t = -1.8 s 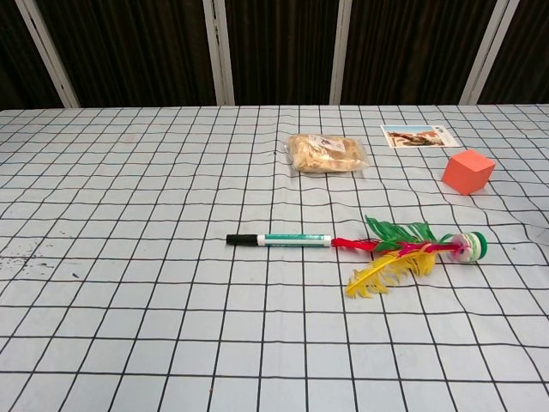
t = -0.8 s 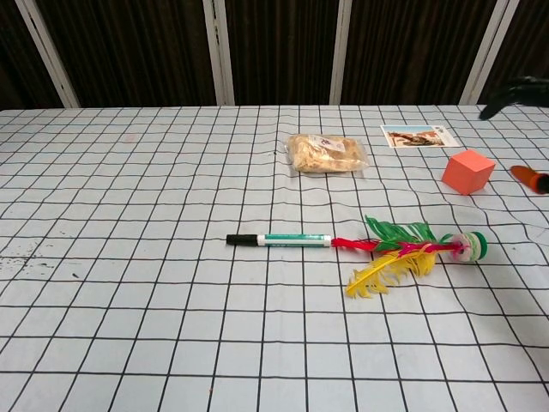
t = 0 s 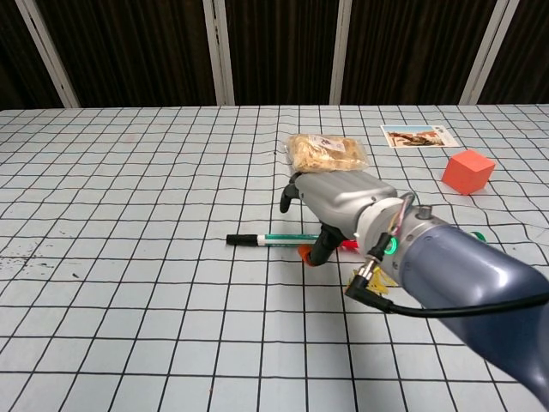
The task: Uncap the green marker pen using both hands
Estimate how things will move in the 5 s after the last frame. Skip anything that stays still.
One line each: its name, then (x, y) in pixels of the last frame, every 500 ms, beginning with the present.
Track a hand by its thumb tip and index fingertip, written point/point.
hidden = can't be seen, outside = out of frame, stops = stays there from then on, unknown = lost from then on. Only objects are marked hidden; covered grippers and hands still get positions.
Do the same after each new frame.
green marker pen: (291, 240) (291, 240) (290, 243) (291, 245) (292, 245) (288, 232) (281, 186) (243, 130) (224, 128) (223, 121) (230, 114)
black marker cap: (242, 240) (242, 240) (241, 243) (242, 246) (243, 250) (238, 235) (223, 188) (175, 134) (154, 129) (151, 119) (157, 112)
left robot hand: outside outside outside outside outside outside outside (0, 135)/(20, 69) (91, 151)/(105, 96) (136, 160)/(146, 110) (153, 153)/(160, 103)
right robot hand: (302, 249)/(284, 210) (299, 251)/(288, 227) (300, 250)/(293, 236) (301, 250)/(295, 237) (303, 251)/(298, 237) (300, 238)/(294, 223) (294, 193)/(288, 177) (261, 138)/(255, 120) (241, 136)/(237, 117) (240, 129)/(236, 110) (246, 123)/(243, 104)

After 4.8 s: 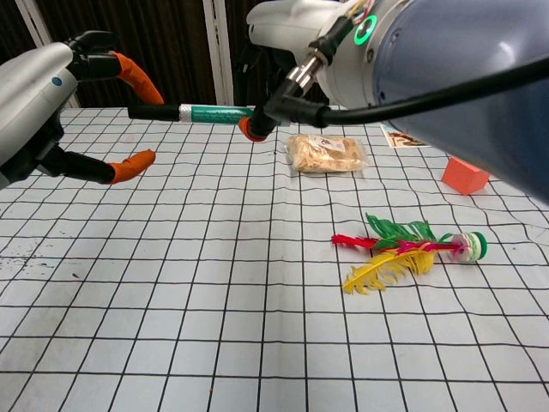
green marker pen: (226, 115) (236, 112) (237, 118) (236, 118) (236, 119) (236, 120) (239, 119) (244, 118) stops
black marker cap: (154, 112) (163, 110) (165, 116) (163, 115) (163, 117) (163, 119) (167, 118) (172, 117) stops
left robot hand: (153, 155)/(160, 105) (154, 147)/(160, 100) (146, 133)/(151, 88) (151, 133)/(155, 98) (155, 132)/(159, 102) (155, 130)/(159, 107) (156, 128)/(160, 106) (158, 124)/(161, 106) (157, 123)/(163, 101) (157, 124)/(163, 100) (155, 125)/(160, 104)
right robot hand: (244, 124)/(240, 105) (252, 121)/(249, 102) (252, 125)/(249, 107) (252, 125)/(248, 107) (251, 126)/(248, 108) (251, 128)/(247, 110) (255, 127)/(251, 109) (259, 126)/(256, 108) stops

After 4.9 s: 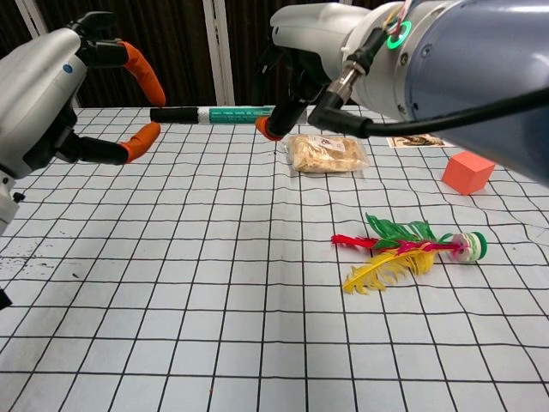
green marker pen: (247, 115) (239, 113) (241, 115) (244, 116) (245, 115) (248, 117) (281, 130) (313, 186) (301, 234) (296, 245) (301, 247)
black marker cap: (174, 115) (165, 112) (167, 112) (171, 114) (171, 111) (161, 109) (129, 105) (82, 152) (84, 212) (104, 239) (107, 243)
left robot hand: (156, 125)/(161, 105) (150, 123)/(156, 103) (154, 122)/(160, 102) (161, 125)/(168, 104) (162, 121)/(167, 101) (153, 119)/(158, 100) (120, 115)/(124, 94) (74, 162)/(78, 143) (75, 222)/(80, 204) (92, 245)/(102, 188) (83, 225)/(80, 132)
right robot hand: (261, 123)/(257, 105) (254, 121)/(250, 103) (255, 122)/(253, 104) (259, 124)/(256, 105) (259, 122)/(256, 104) (266, 125)/(262, 106) (301, 138)/(298, 120) (335, 194)/(329, 178) (321, 241)/(316, 226) (314, 255)/(308, 228) (316, 268)/(305, 191)

